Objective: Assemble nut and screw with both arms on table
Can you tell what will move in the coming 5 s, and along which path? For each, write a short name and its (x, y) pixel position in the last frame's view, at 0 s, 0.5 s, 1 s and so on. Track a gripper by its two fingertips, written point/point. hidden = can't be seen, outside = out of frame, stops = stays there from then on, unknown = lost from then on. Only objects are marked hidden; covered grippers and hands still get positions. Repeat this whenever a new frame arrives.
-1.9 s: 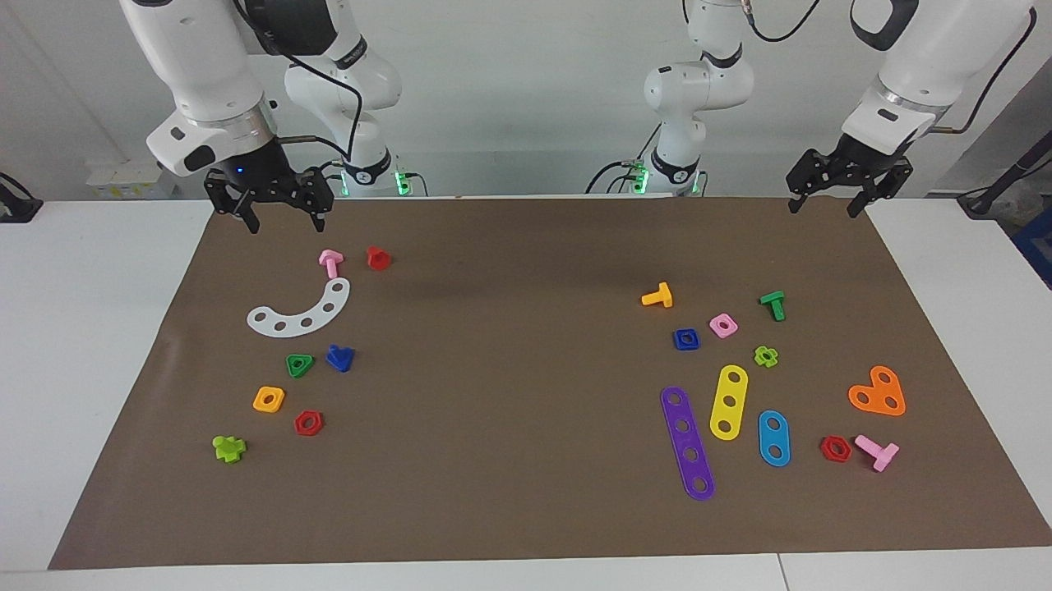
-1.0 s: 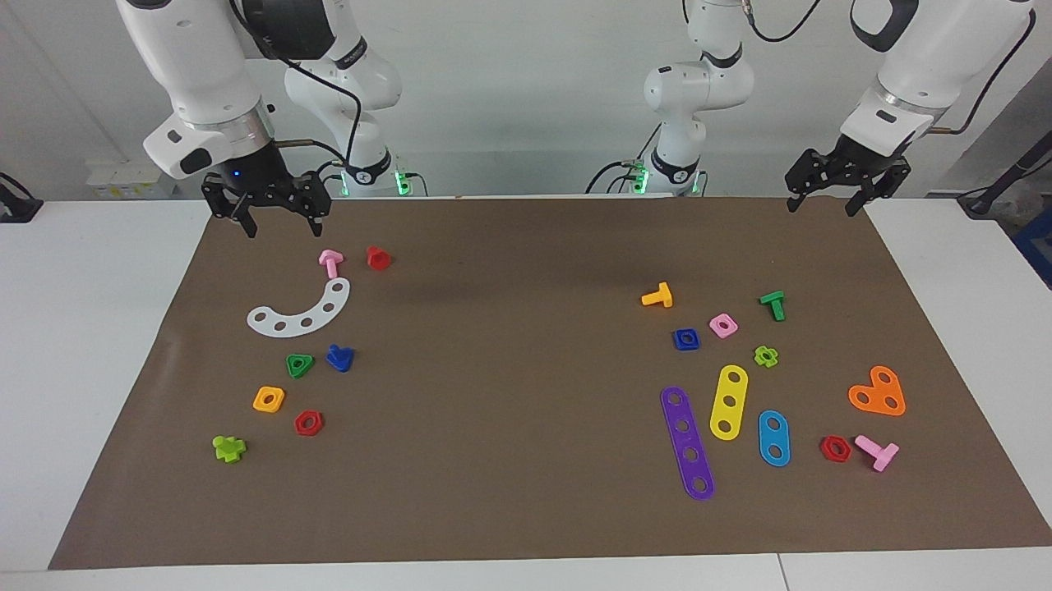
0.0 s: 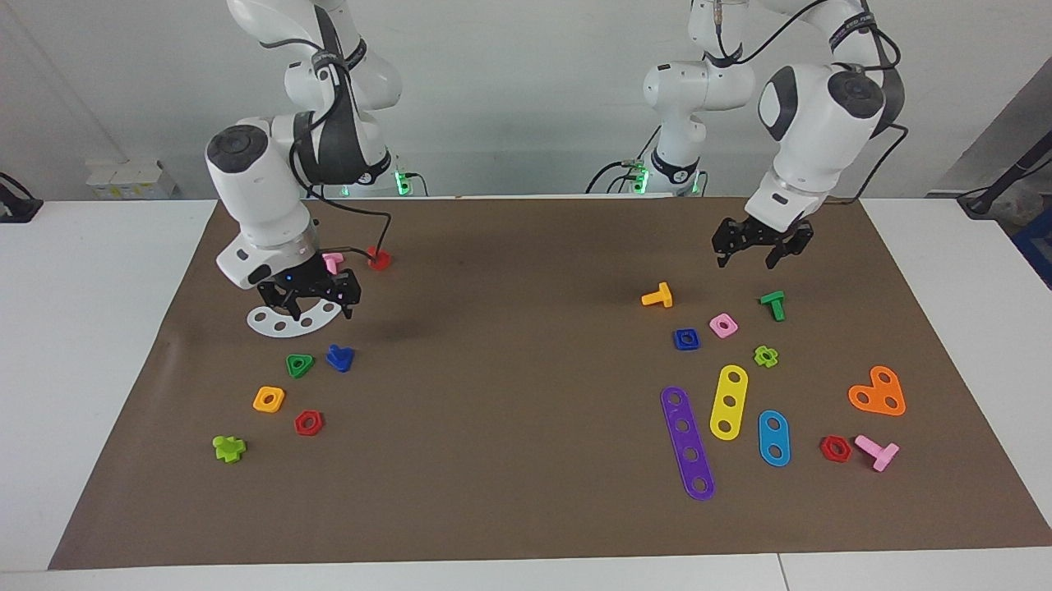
blue screw: (340, 358) (340, 358) (340, 358) (341, 358) (347, 357) (385, 351) (457, 336) (503, 334) (525, 333) stops
blue square nut: (685, 340) (685, 340) (685, 340) (686, 340) (689, 340) (689, 339) (690, 338) (690, 335) (673, 329) (645, 323) (607, 312)
robot's left gripper: (725, 263)/(770, 264) (697, 314)/(734, 309) (684, 340)/(715, 334) (676, 344)/(704, 339) (680, 344)/(699, 341) (679, 344)/(698, 341) (683, 342)/(702, 338) (682, 339)/(702, 336) (665, 332)/(685, 329) (636, 326)/(656, 323) (596, 315)/(617, 311)
robot's right gripper: (298, 315)/(346, 313) (314, 355)/(357, 352) (319, 359)/(358, 356) (325, 360)/(352, 358) (333, 360)/(343, 360) (378, 353)/(387, 352) (452, 335)/(462, 335) (500, 335)/(509, 335) (522, 334)/(531, 334) (499, 340)/(534, 342) (445, 322)/(494, 328)

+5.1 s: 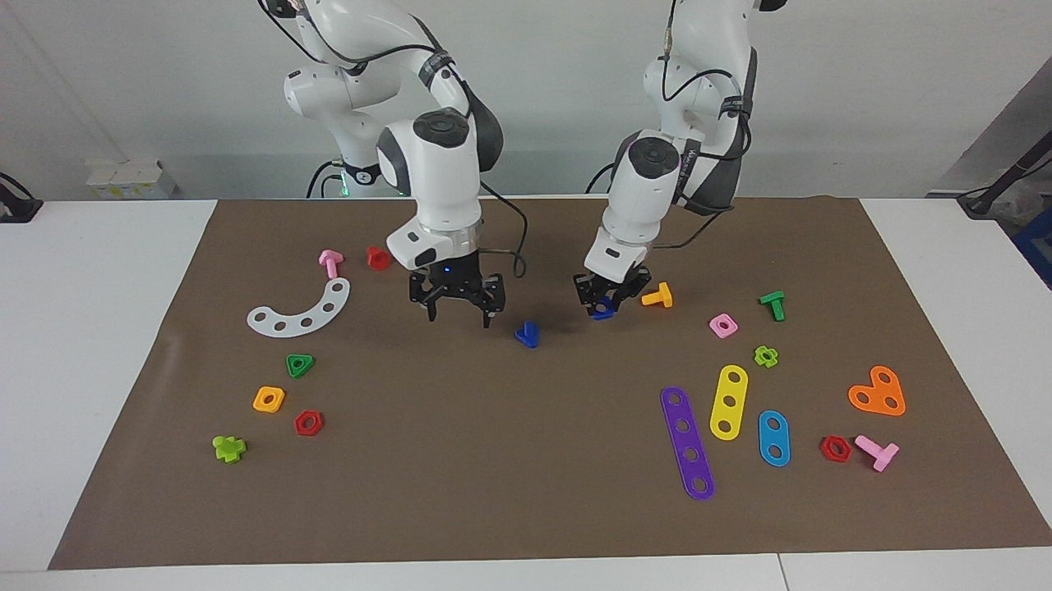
blue square nut: (602, 310) (563, 305) (542, 314) (533, 320) (534, 322) stops
robot's left gripper: (590, 313)/(611, 310) (552, 308)/(573, 307) (527, 314)/(549, 314) (520, 325)/(542, 324) stops
robot's right gripper: (433, 318)/(483, 325) (324, 288)/(379, 291) (270, 252)/(329, 254) (260, 229)/(321, 230) stops

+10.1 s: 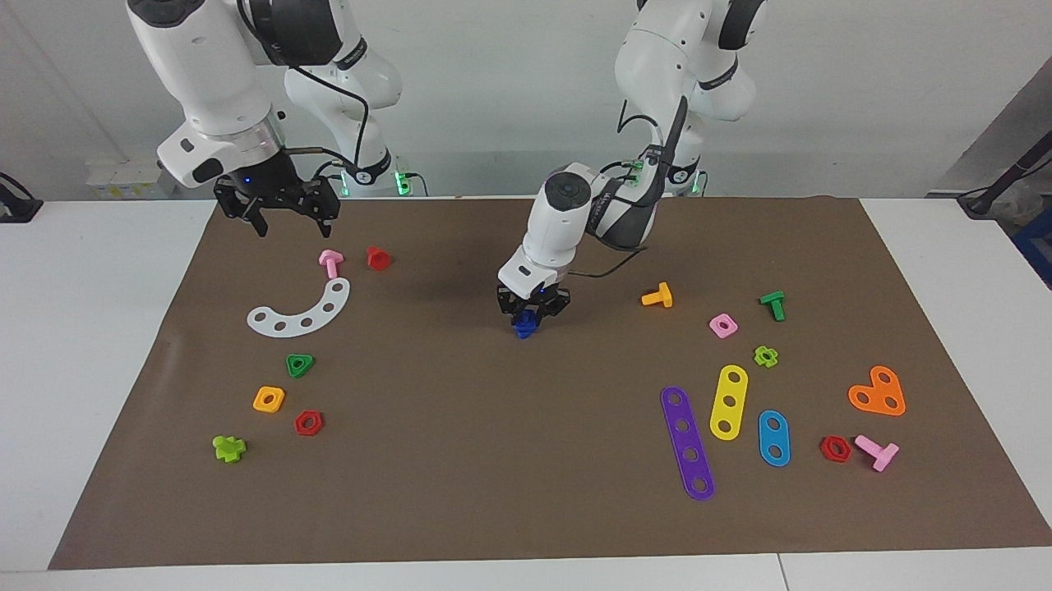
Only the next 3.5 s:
robot's left gripper: (513, 324)/(534, 325) (505, 321)/(548, 323) (522, 311)/(567, 310) (596, 270)/(645, 275) (684, 249)/(730, 258) (755, 227)/(804, 228) (772, 219)/(824, 216) (773, 226)/(826, 224)

